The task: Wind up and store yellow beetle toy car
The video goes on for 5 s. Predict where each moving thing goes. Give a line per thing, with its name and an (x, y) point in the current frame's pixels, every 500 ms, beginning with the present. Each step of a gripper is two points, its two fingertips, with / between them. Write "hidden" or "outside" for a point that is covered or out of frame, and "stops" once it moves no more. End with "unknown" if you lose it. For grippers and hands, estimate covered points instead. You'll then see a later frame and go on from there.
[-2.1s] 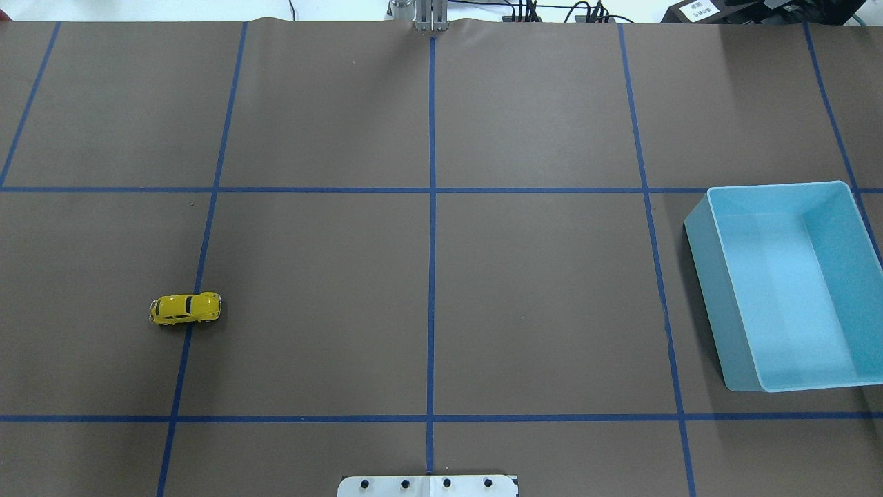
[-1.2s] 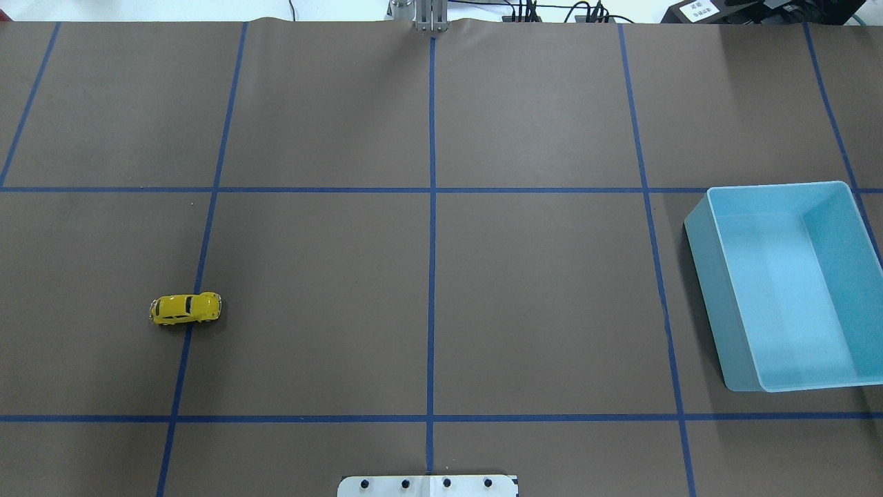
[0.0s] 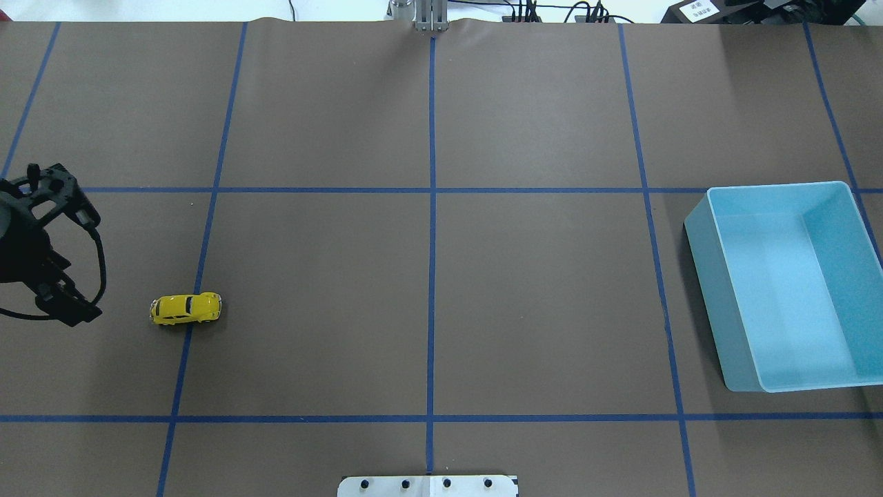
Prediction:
yellow beetle toy car: (186, 308) (186, 308) (186, 308) (186, 308) (186, 308) (186, 308) (186, 308) (186, 308) (188, 308) (197, 310) (214, 311)
robot's left gripper: (67, 271)/(94, 316) (127, 280)/(137, 335) (156, 280)/(155, 335) (171, 277)/(164, 331) (177, 277)/(169, 329) (181, 285)/(174, 335) (186, 285)/(179, 336) (186, 288)/(180, 336) (189, 298)/(185, 326) (204, 297)/(197, 320) (232, 296)/(225, 320)

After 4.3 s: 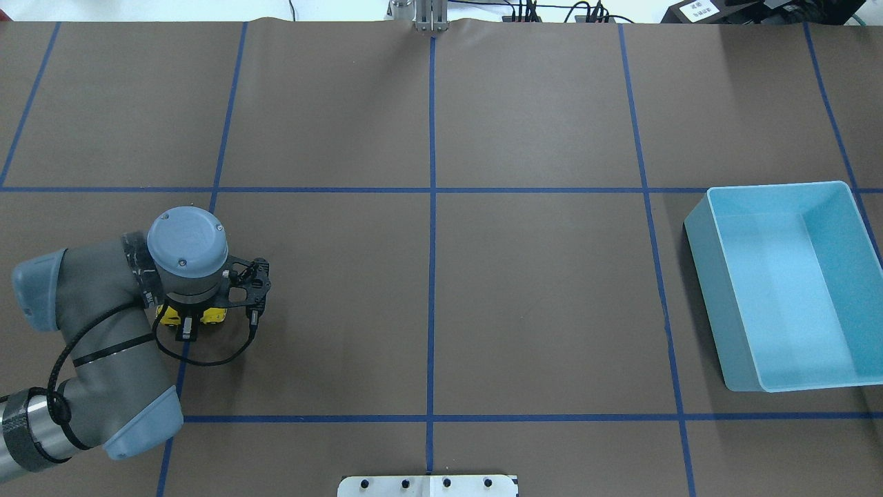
yellow beetle toy car: (190, 309) (207, 310) (224, 311) (241, 312) (249, 317) (239, 321) (223, 326) (207, 332) (198, 336) (188, 342) (181, 346)
robot's left gripper: (195, 299)/(190, 322) (221, 295)/(214, 319) (241, 299)/(234, 323) (250, 302)/(243, 326) (256, 306)/(249, 330) (248, 309)/(240, 333) (231, 315)/(223, 339) (213, 321)/(205, 345) (206, 323)/(198, 347) (196, 327)/(187, 352) (186, 331)/(177, 356)

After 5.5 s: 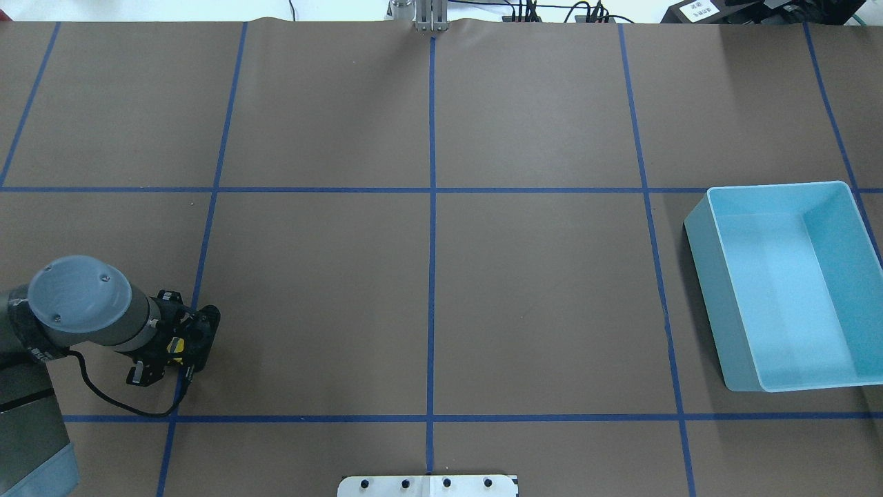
yellow beetle toy car: (174, 351) (166, 356) (161, 359) (153, 362) (148, 363) (143, 364) (141, 366) (165, 371) (243, 382) (381, 399) (474, 409)
robot's left gripper: (178, 337)/(169, 361) (173, 342)/(163, 367) (167, 346)/(157, 371) (160, 349)/(150, 374) (156, 351)/(146, 376) (150, 352)/(140, 377) (148, 354)/(138, 379) (143, 354)/(131, 384) (144, 341)/(122, 395) stops

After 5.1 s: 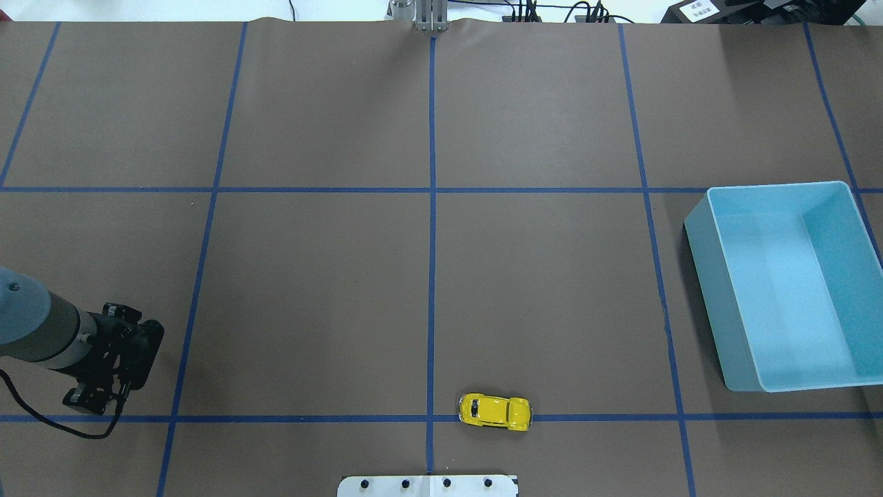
robot's left gripper: (139, 341)/(116, 395) (130, 328)/(110, 383) (60, 286)/(56, 341) outside outside outside outside outside outside outside outside
robot's right gripper: outside outside outside outside (821, 198)/(841, 162) (708, 268)/(718, 224) (591, 367)/(604, 313) (546, 435)/(557, 375) (538, 423)/(548, 367) (512, 434)/(521, 377) (512, 446)/(520, 391)

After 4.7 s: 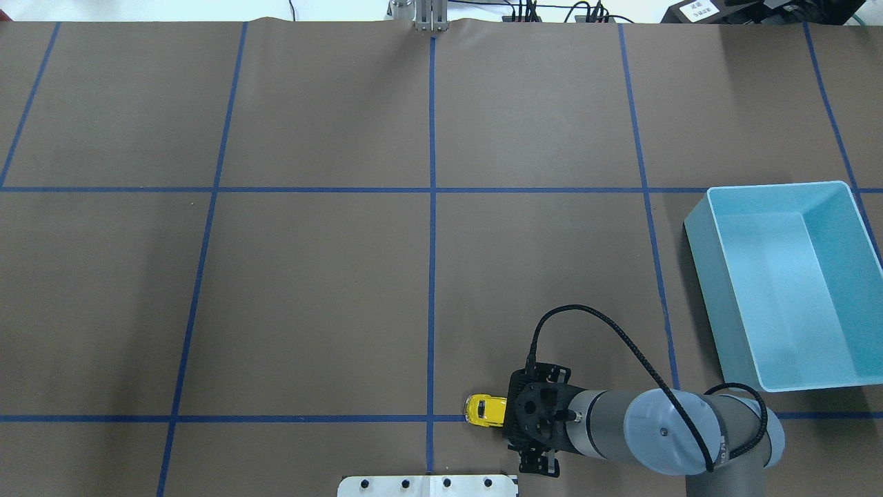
yellow beetle toy car: (501, 413) (504, 399) (523, 366) (608, 300) (719, 263) (814, 269) (805, 277) (797, 282) stops
robot's right gripper: (511, 443)/(519, 386) (512, 436)/(518, 394) (528, 388)/(533, 358) (609, 315)/(614, 287) (740, 269)/(739, 239) (824, 285)/(818, 256) (820, 288)/(812, 253) (808, 269)/(801, 221) (858, 228)/(867, 189) outside outside

